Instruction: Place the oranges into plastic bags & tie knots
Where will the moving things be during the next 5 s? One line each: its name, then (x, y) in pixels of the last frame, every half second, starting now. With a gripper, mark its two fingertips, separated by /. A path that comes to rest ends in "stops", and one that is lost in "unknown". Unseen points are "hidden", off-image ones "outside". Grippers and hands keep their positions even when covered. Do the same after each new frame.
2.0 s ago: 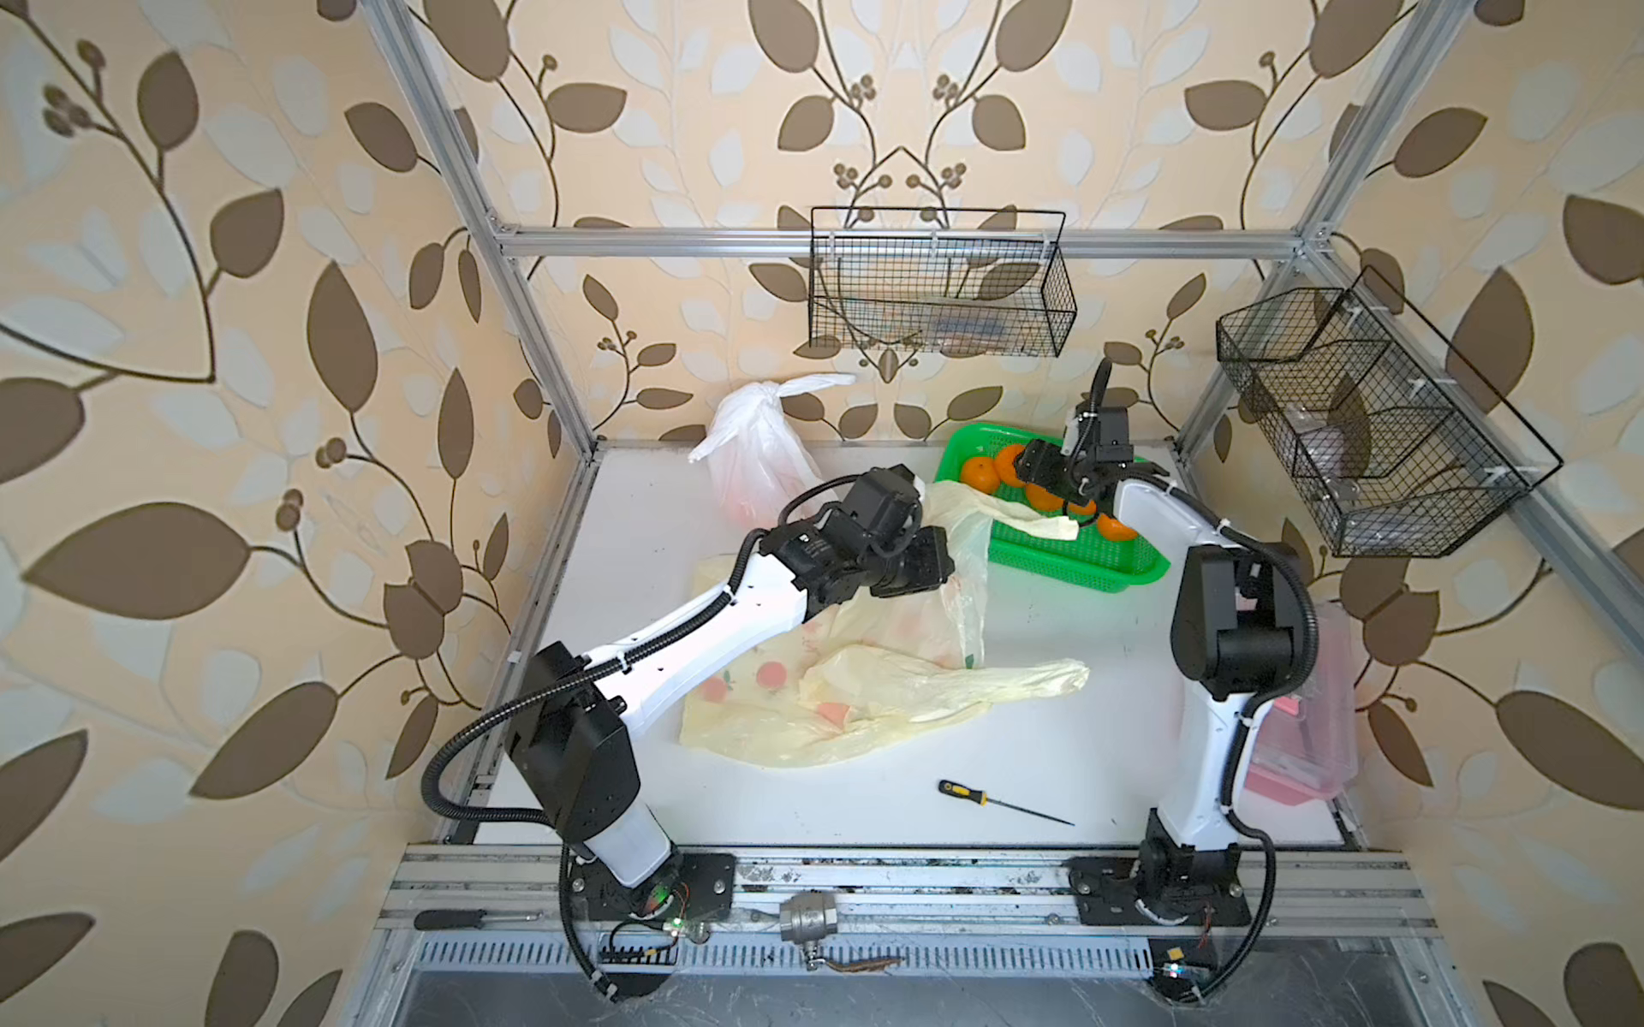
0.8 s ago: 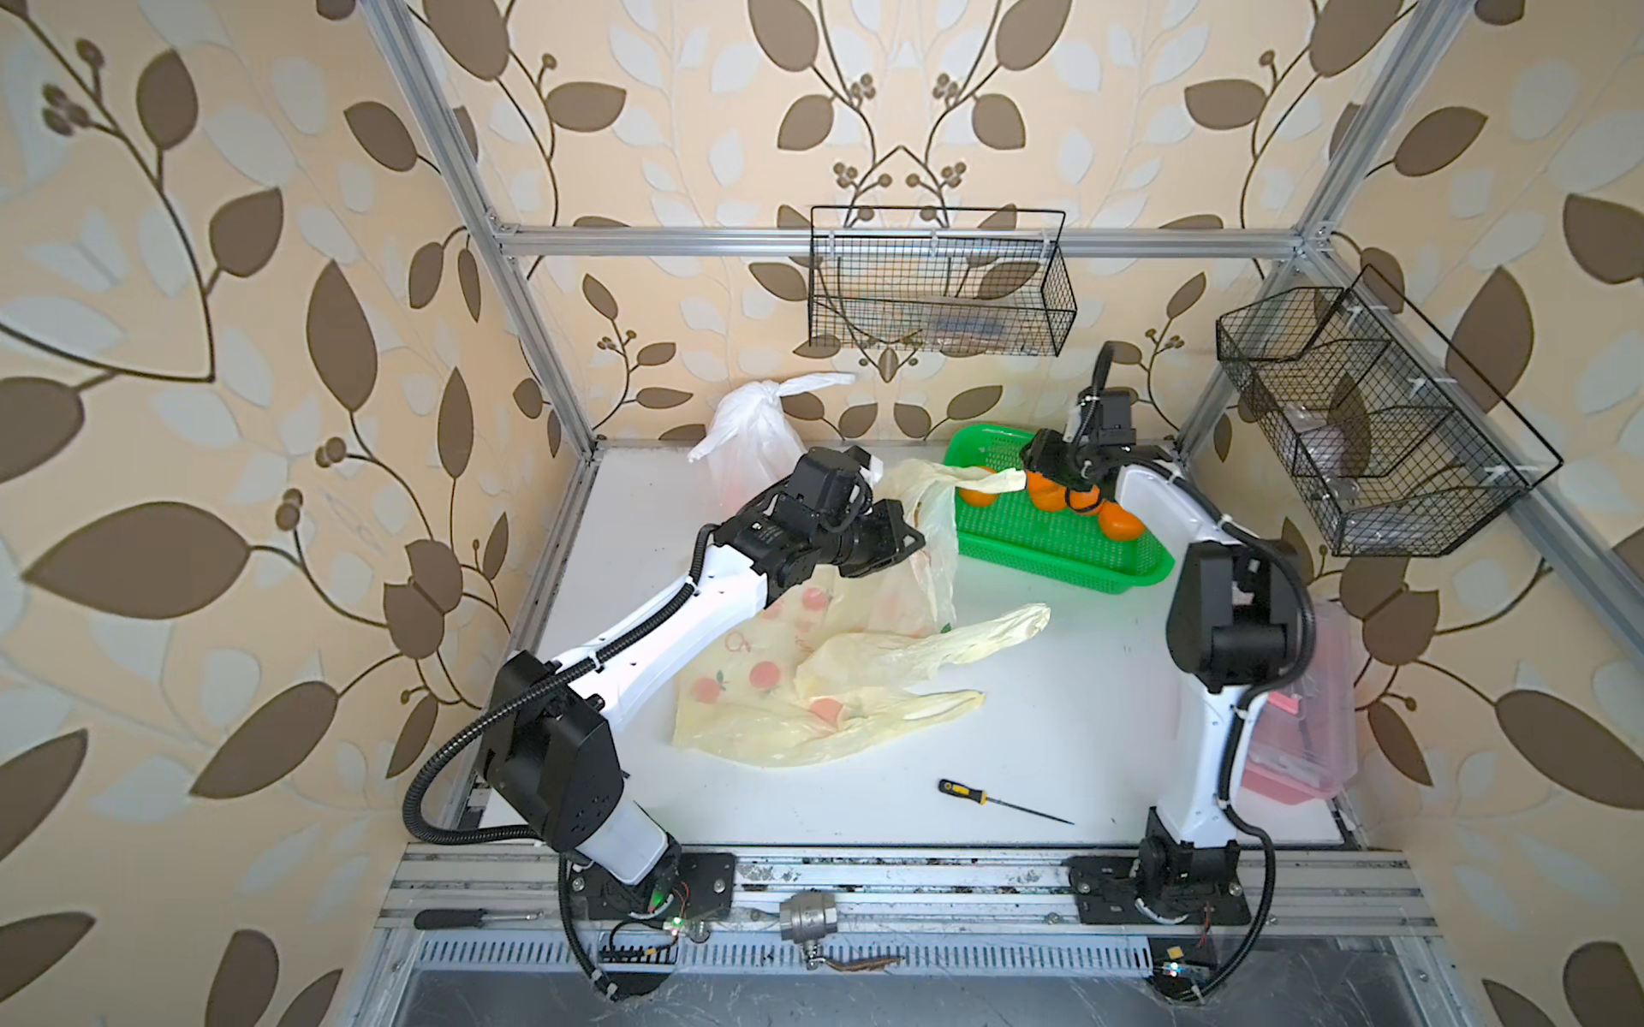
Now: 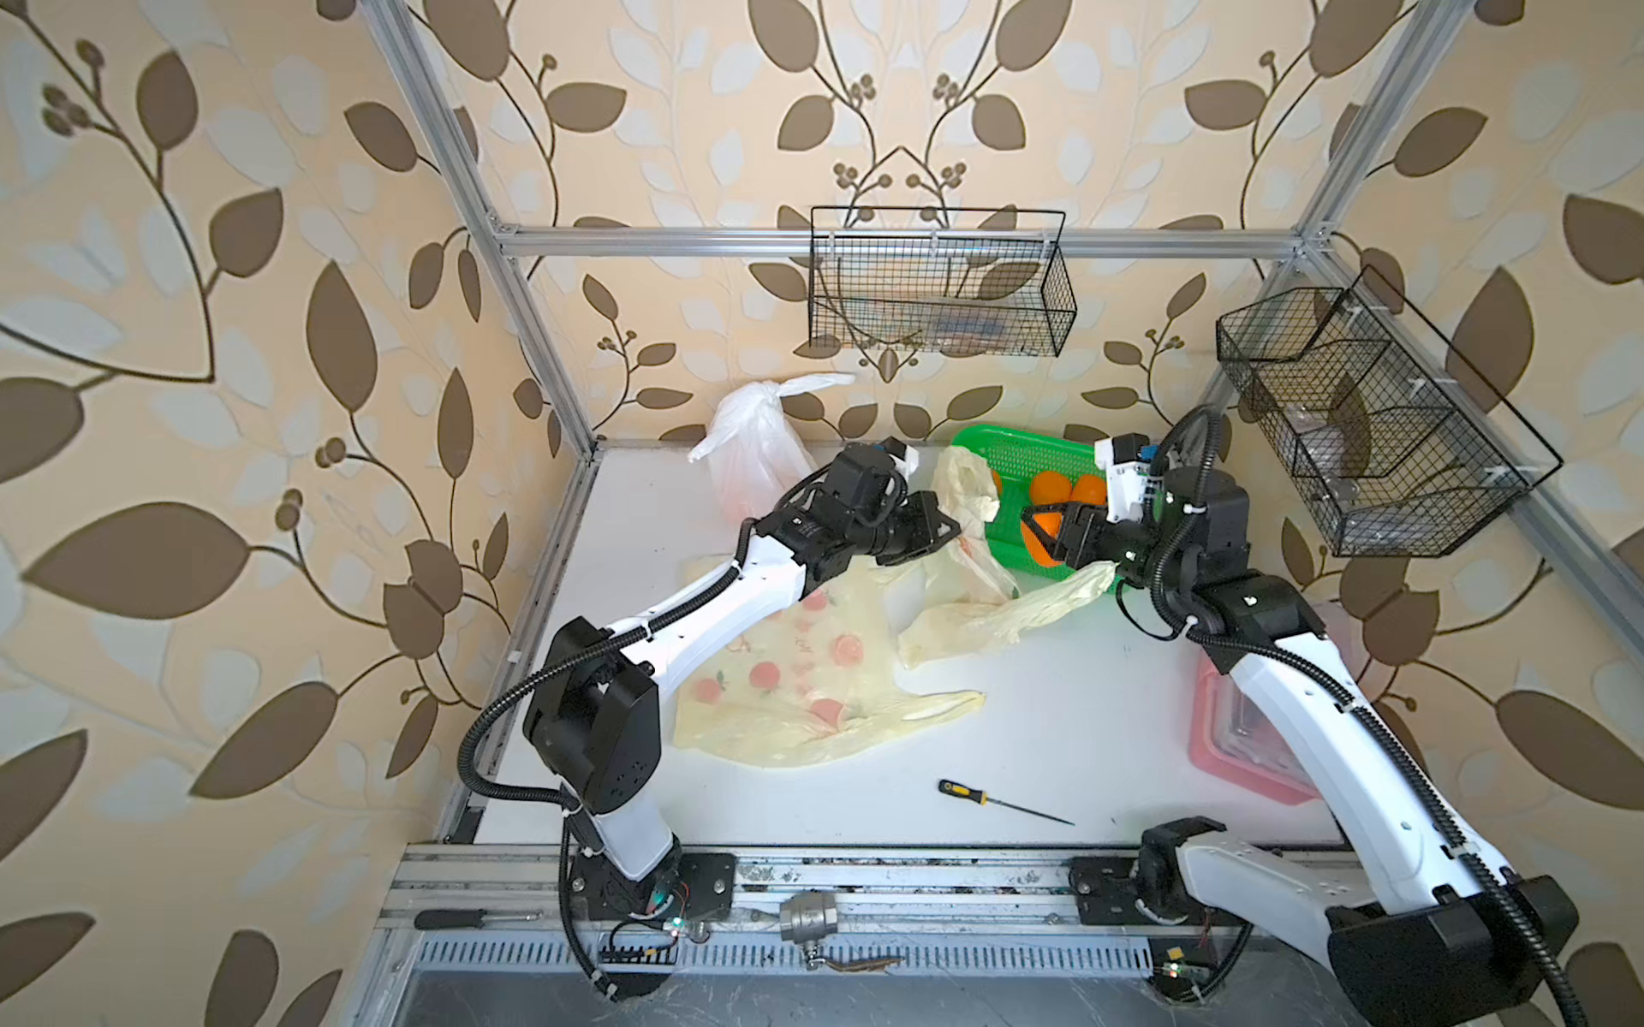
plastic bag with orange fruit print: (963, 570) (956, 570) (963, 570) (966, 570) (961, 574) (961, 577) (955, 576) (946, 573) (938, 571) (926, 564) (924, 560)
orange: (1040, 537) (1022, 531) (1026, 528) (1036, 522) (1040, 521) (1046, 525) (1023, 533) (985, 542) (948, 551) hidden hidden
robot's left gripper: (957, 529)/(958, 529) (963, 525)/(966, 524) (959, 520)/(965, 518) (949, 532)/(962, 528) (951, 531)/(962, 527) (960, 534)/(961, 533) (951, 536)/(953, 536) (938, 534)/(939, 533) (893, 523)/(894, 523) (858, 521)/(859, 520) (854, 510)/(855, 509)
robot's right gripper: (1027, 512)/(1056, 515) (1004, 509)/(1033, 510) (1002, 507)/(1032, 508) (1018, 503)/(1052, 506) (1022, 502)/(1057, 506) (1023, 505)/(1058, 508) (1003, 512)/(1033, 501) (948, 517)/(979, 513) (908, 511)/(943, 507) (940, 497)/(993, 481) (1043, 472)/(1093, 490)

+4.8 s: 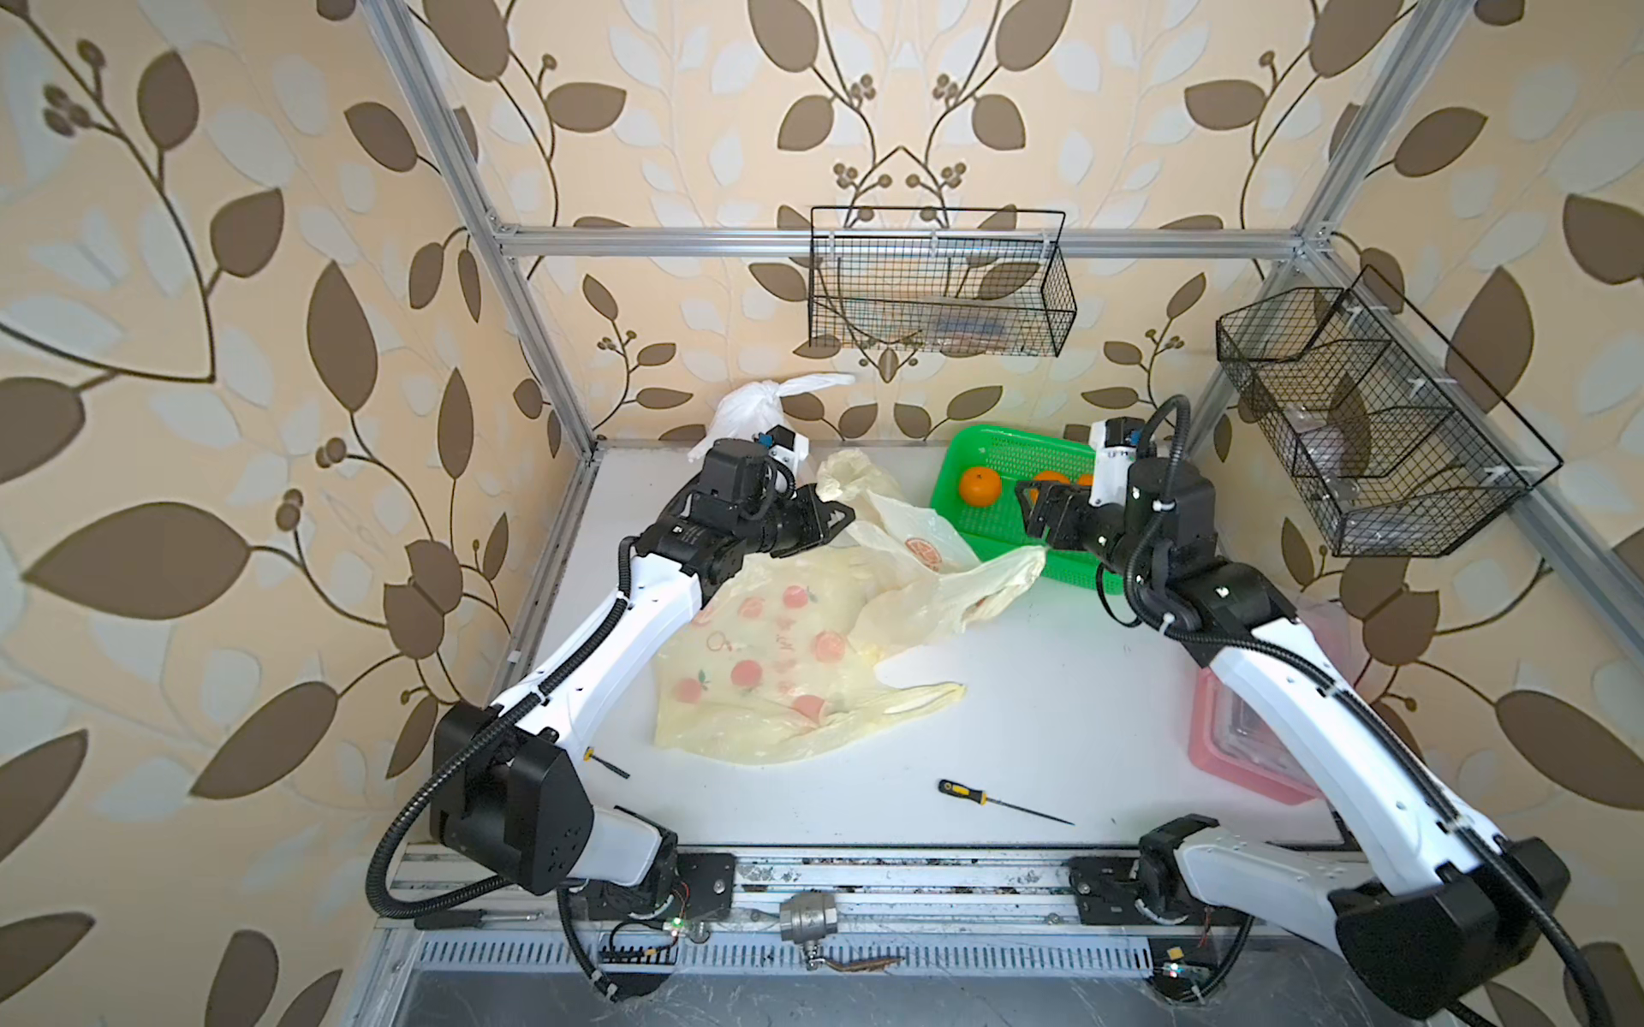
orange: (1051, 490) (1051, 490) (1045, 490) (1057, 490) (1068, 478) (1016, 480) (925, 513) hidden hidden hidden hidden
robot's left gripper: (851, 516)/(853, 515) (854, 514)/(855, 514) (856, 518)/(857, 517) (857, 519)/(858, 518) (869, 518)/(871, 517) (893, 507)/(894, 507) (893, 507)/(894, 507) (859, 501)/(860, 501) (840, 500)/(842, 500) stops
robot's right gripper: (1018, 487)/(1074, 492) (1036, 471)/(1081, 491) (1030, 466)/(1074, 488) (1035, 480)/(1071, 497) (1062, 480)/(1095, 496) (976, 484)/(1000, 479) (917, 507)/(948, 505) (962, 509)/(1014, 496) (997, 493)/(1051, 509) (1029, 440)/(1069, 471) (975, 465)/(1019, 489)

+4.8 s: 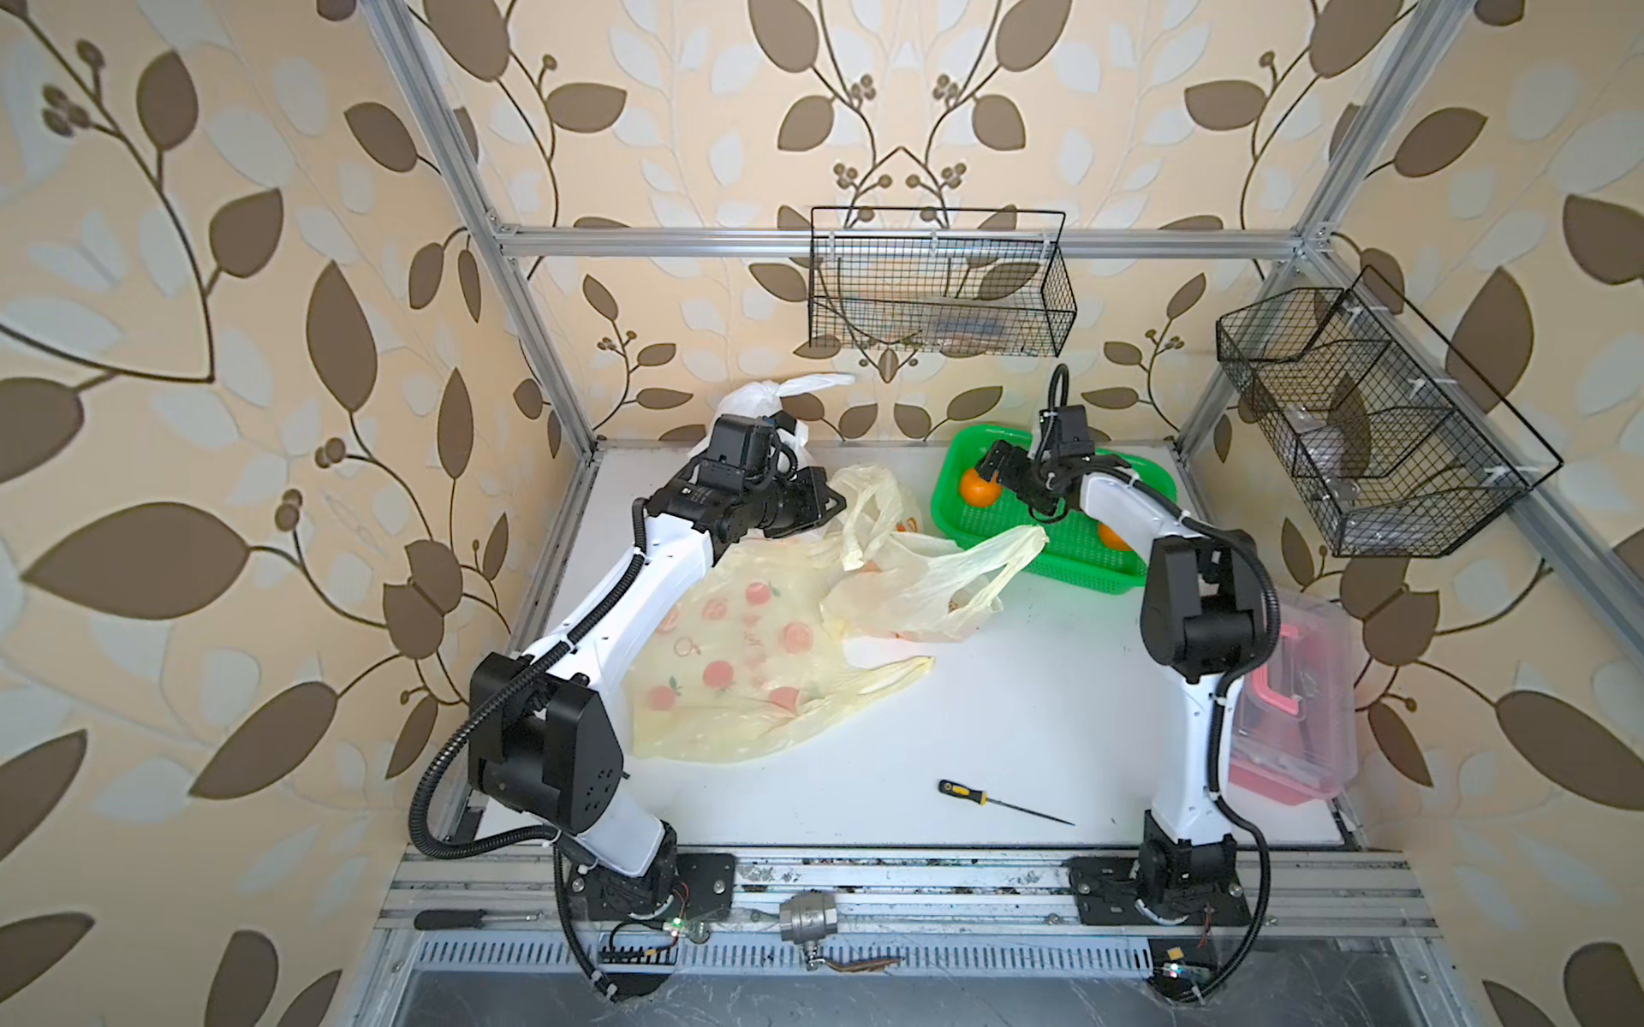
plastic bag with orange fruit print: (917, 567) (917, 567) (917, 567) (917, 565) (901, 567) (882, 575) (886, 575) stops
orange: (979, 485) (977, 488) (986, 498) (1058, 501) (990, 541) (913, 576) (894, 569) (884, 565) hidden hidden hidden
robot's right gripper: (981, 464)/(1025, 490) (965, 462)/(1007, 483) (975, 483)/(1005, 496) (1044, 480)/(1075, 497) (973, 534)/(1003, 532) (891, 583)/(919, 572) (891, 561)/(926, 557) (859, 553)/(912, 549) (884, 533)/(936, 515) (834, 574)/(887, 523) (841, 542)/(886, 514)

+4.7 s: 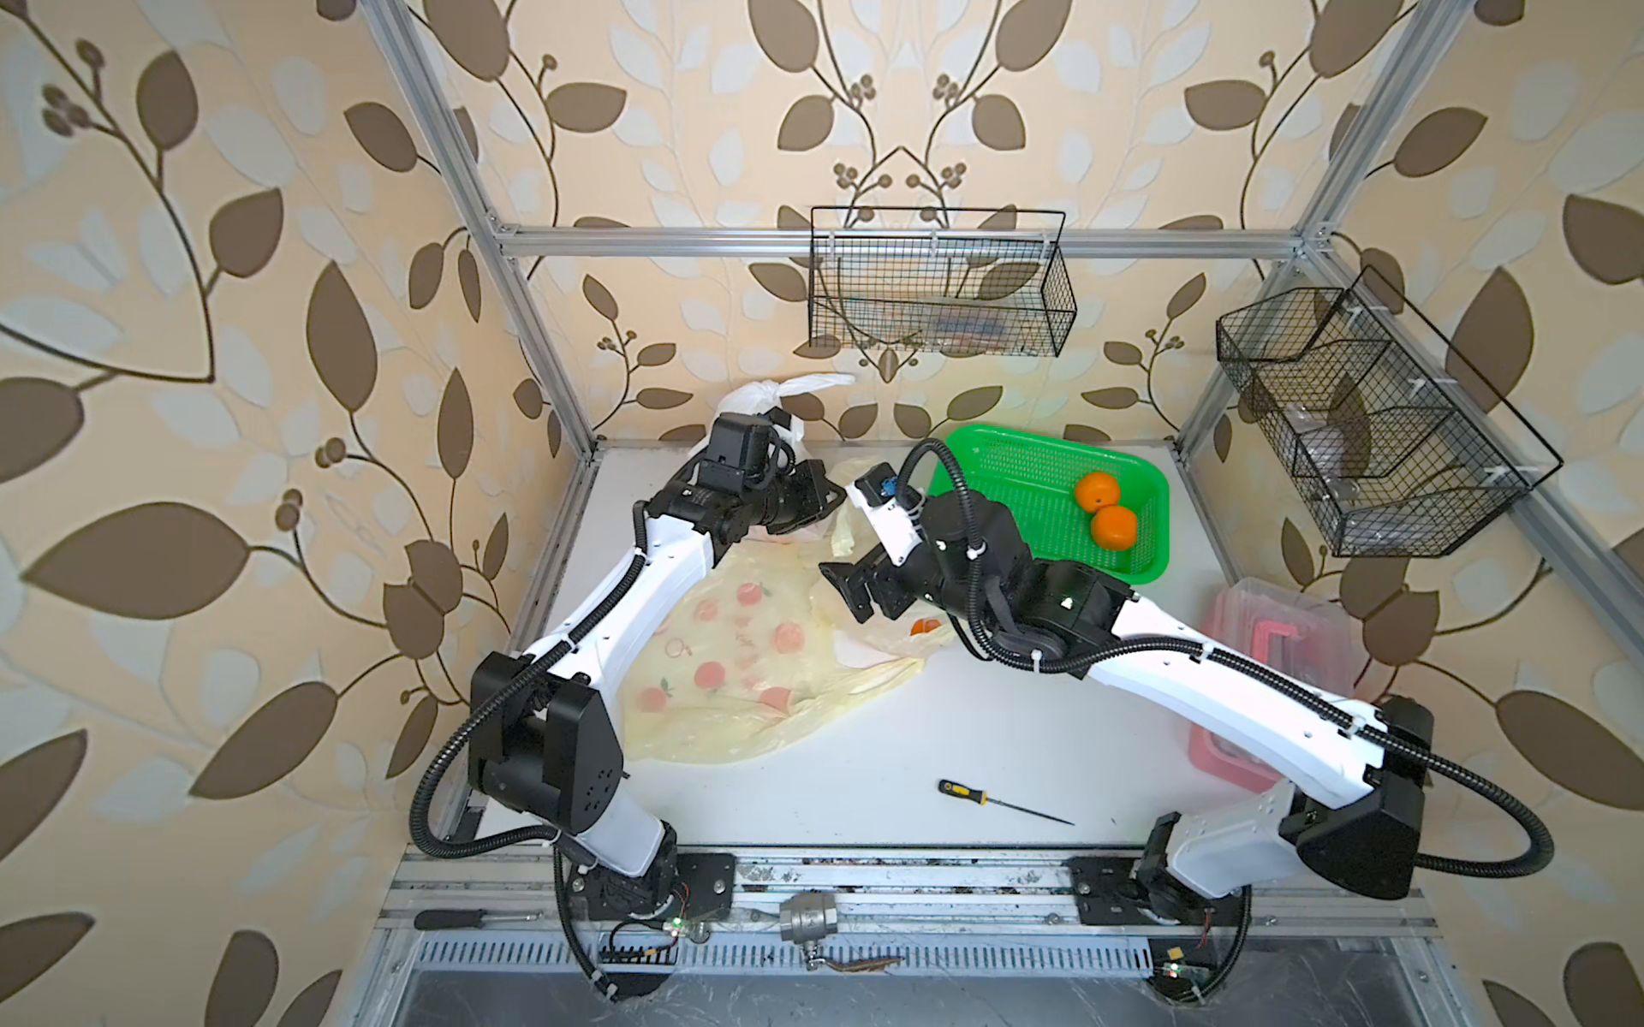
plastic bag with orange fruit print: (889, 578) (903, 575) (918, 572) (929, 568) (927, 561) (926, 553) (945, 565) (953, 578) (932, 577) stops
robot's left gripper: (842, 495)/(843, 494) (842, 495)/(843, 494) (802, 502)/(848, 491) (954, 576)/(999, 632) (1016, 613)/(1041, 688) (1021, 602)/(1031, 652) (986, 526)/(987, 527) (905, 464)/(906, 465) (888, 468)/(889, 469) stops
robot's right gripper: (824, 567)/(883, 517) (855, 526)/(871, 516) (921, 459)/(922, 458) (955, 431)/(957, 432) (967, 430)/(969, 431) (972, 431)/(973, 432) (1057, 393)/(1058, 394) (1075, 438)/(1089, 435) (1050, 488)/(1121, 465) (1041, 531)/(1110, 494) (1031, 523)/(1066, 481)

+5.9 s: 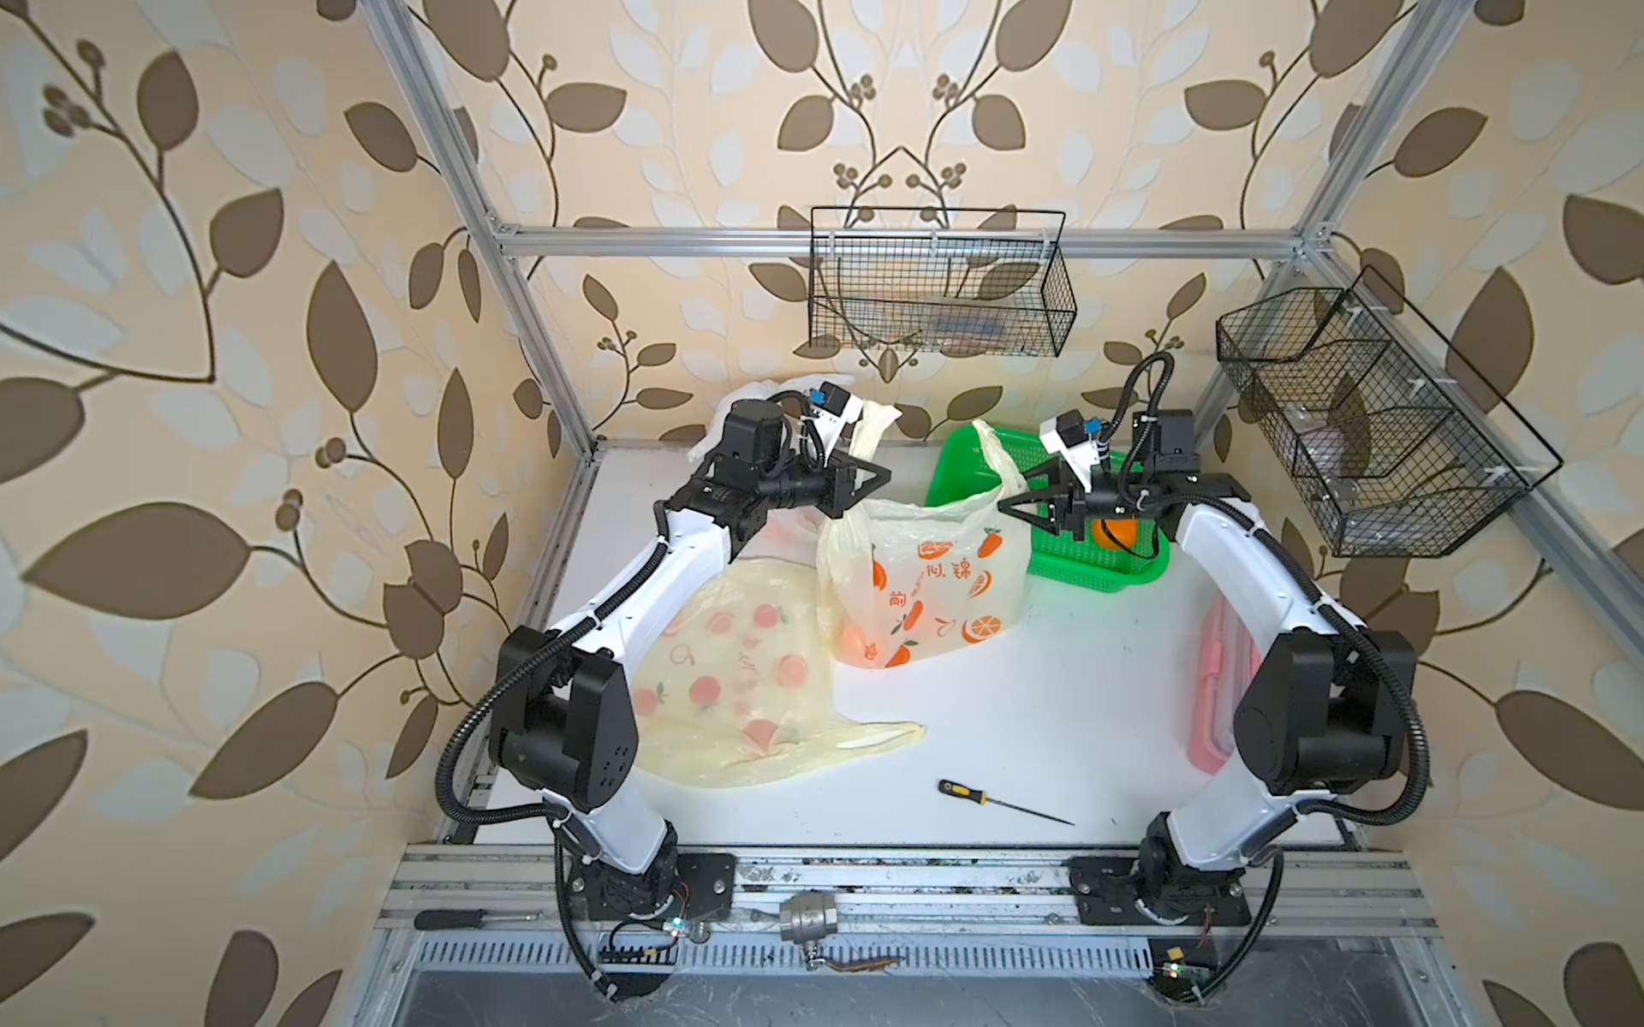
plastic bag with orange fruit print: (925, 573) (925, 570) (925, 578) (925, 578) (927, 580) (925, 593) (925, 611) stops
robot's left gripper: (886, 474)/(887, 474) (883, 445)/(884, 446) (886, 470)/(887, 471) (888, 469)/(889, 470) (888, 469)/(889, 470) (918, 511)/(919, 512) (951, 566)/(951, 567) (941, 549)/(950, 575) (916, 519)/(939, 564) (927, 521)/(943, 556) (940, 536)/(941, 537)
robot's right gripper: (1000, 504)/(1003, 485) (1021, 511)/(1022, 509) (1005, 546)/(1022, 521) (1007, 543)/(1017, 506) (1012, 529)/(1013, 508) (988, 515)/(989, 514) (966, 524)/(967, 522) (939, 548)/(939, 547) (930, 555)/(931, 553) (922, 565)/(922, 563) (928, 566)/(938, 535)

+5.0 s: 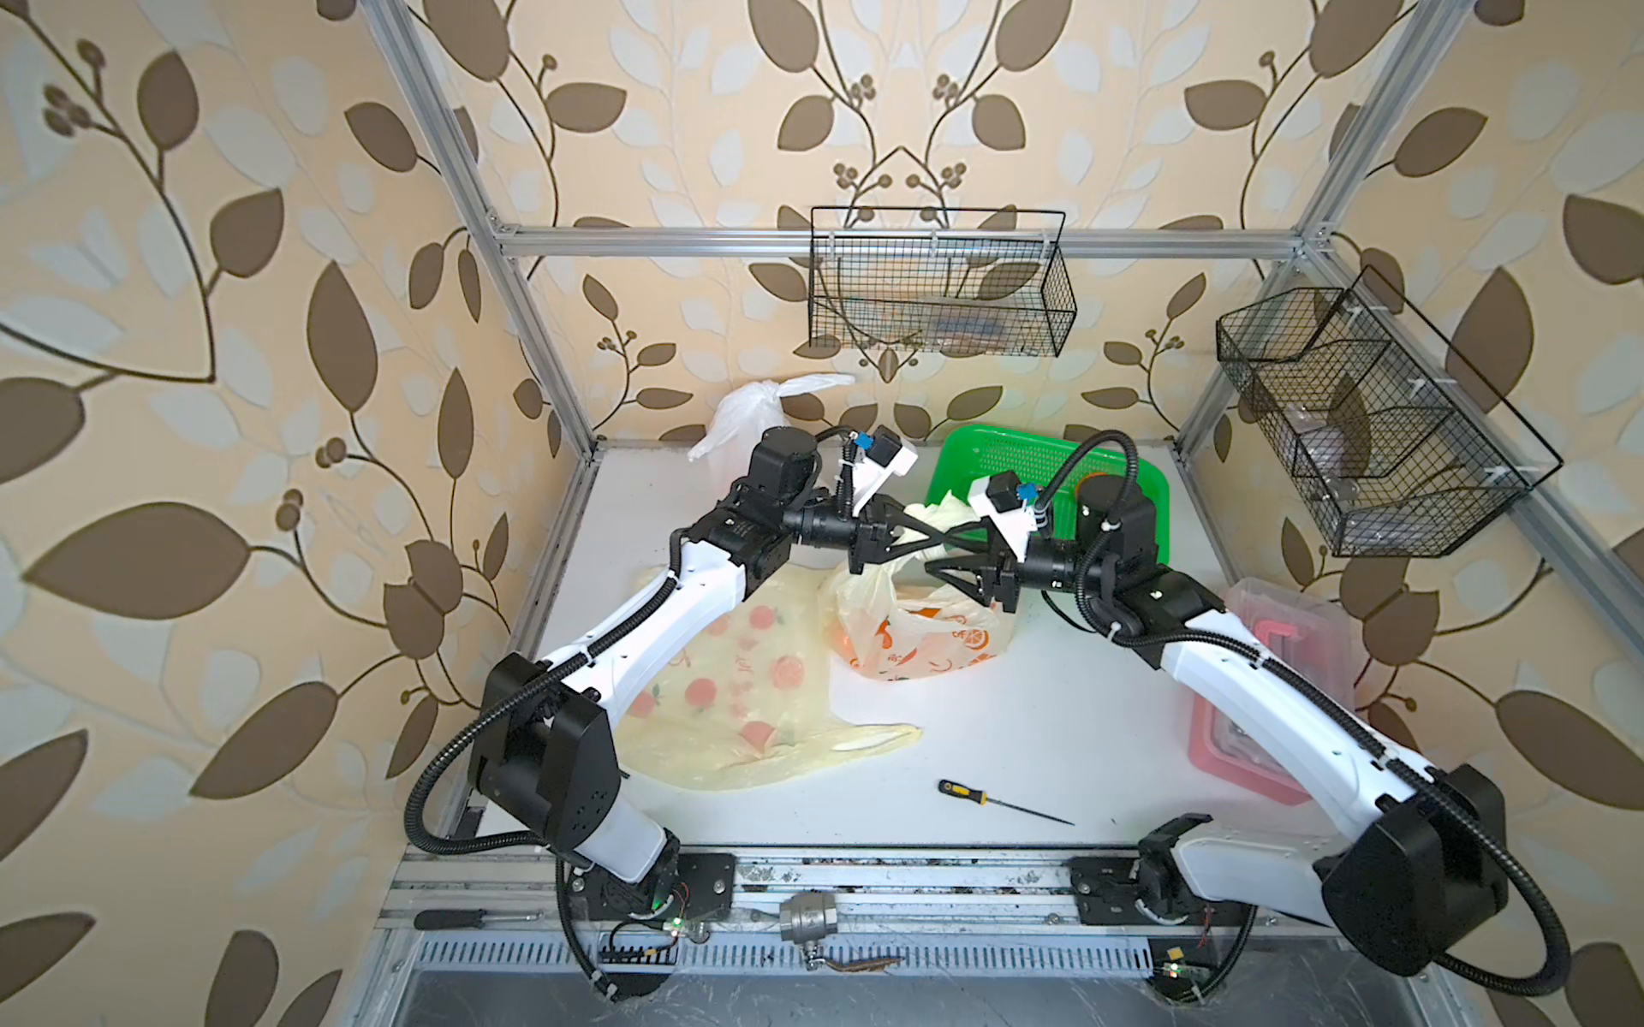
robot's left gripper: (940, 536)/(941, 537) (940, 536)/(941, 537) (938, 530)/(943, 545) (939, 534)/(942, 541) (937, 531)/(938, 532) (937, 517)/(937, 518) (938, 520)/(938, 520) (940, 525)/(940, 526) (934, 525)/(937, 530) (915, 526)/(928, 542) (963, 567)/(978, 596)
robot's right gripper: (928, 566)/(938, 535) (945, 530)/(966, 492) (963, 505)/(964, 504) (971, 500)/(973, 498) (981, 507)/(1016, 483) (930, 575)/(964, 516) (931, 549)/(958, 499) (920, 533)/(938, 495) (931, 521)/(933, 519) (965, 520)/(967, 518) (961, 511)/(962, 510)

